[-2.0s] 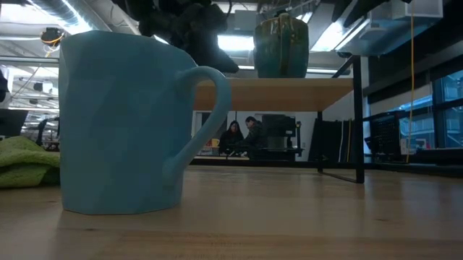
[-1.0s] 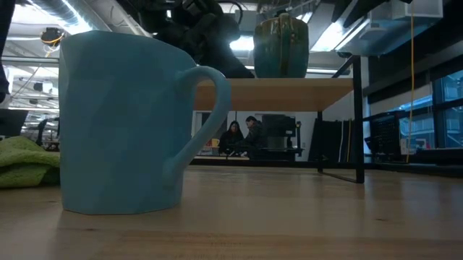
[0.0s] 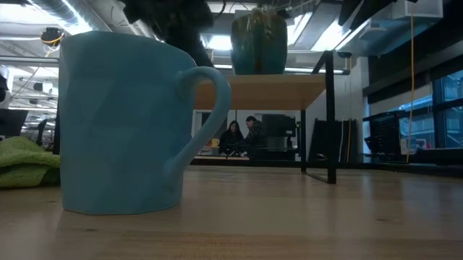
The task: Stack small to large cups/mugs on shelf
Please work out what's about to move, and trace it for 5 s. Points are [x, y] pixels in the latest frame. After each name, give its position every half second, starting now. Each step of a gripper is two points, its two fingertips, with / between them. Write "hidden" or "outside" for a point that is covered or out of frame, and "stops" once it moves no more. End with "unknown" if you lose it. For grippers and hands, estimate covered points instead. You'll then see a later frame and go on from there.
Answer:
left gripper: [214, 70]/[206, 72] [158, 48]/[150, 51] outside outside outside outside [103, 64]/[109, 72] [107, 67]/[112, 75] [114, 72]/[117, 81] [122, 78]/[123, 86] [105, 96]/[110, 100]
right gripper: [339, 25]/[351, 29] [340, 15]/[352, 19] outside outside outside outside outside outside outside outside outside

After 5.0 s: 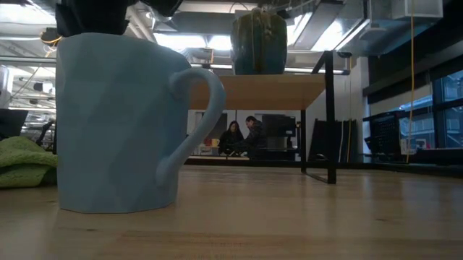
light blue faceted mug: [126, 121] [140, 120] [140, 120] [123, 119] [106, 116] [88, 106] [77, 99] [78, 113] [79, 117] stops
left gripper: [105, 96]/[110, 100] [111, 103]/[116, 107] [113, 112]/[117, 114] [118, 105]/[123, 107] [119, 96]/[125, 99] [107, 84]/[114, 87] [102, 77]/[110, 80] [103, 87]/[112, 90] [103, 91]/[117, 94] [100, 92]/[118, 96] [95, 91]/[116, 95]

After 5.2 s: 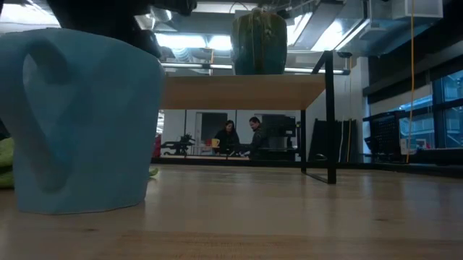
light blue faceted mug: [77, 119] [73, 118] [66, 117] [55, 115] [43, 113] [96, 57] [143, 15] [162, 25] [182, 35] [188, 47] [192, 49]
left gripper: [93, 90]/[116, 95] [93, 89]/[108, 94] [91, 88]/[101, 92] [84, 87]/[95, 90] [78, 86]/[88, 89] [114, 38]/[121, 41] [146, 3]/[150, 5] [163, 16]/[167, 18] [181, 29]/[185, 31] [187, 42]/[190, 44] [190, 45]/[193, 47]

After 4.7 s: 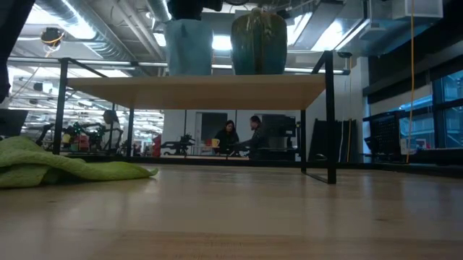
left gripper: [187, 45]/[191, 48] [191, 44]/[195, 46] [191, 46]/[195, 48] [190, 49]/[195, 51] [190, 50]/[195, 52] [188, 43]/[194, 47] [184, 25]/[190, 31] outside outside outside outside

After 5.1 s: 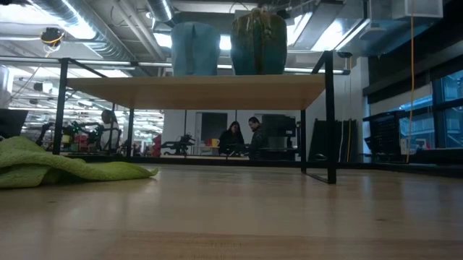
gray mug: hidden hidden hidden hidden hidden [100, 18] [114, 32] [128, 46] [143, 47] [140, 49] [136, 51]
left gripper: outside outside outside outside outside [103, 9]/[109, 12] [115, 26]/[121, 28] [127, 43]/[133, 45] [140, 45]/[145, 47] [136, 47]/[141, 49] [132, 49]/[137, 52]

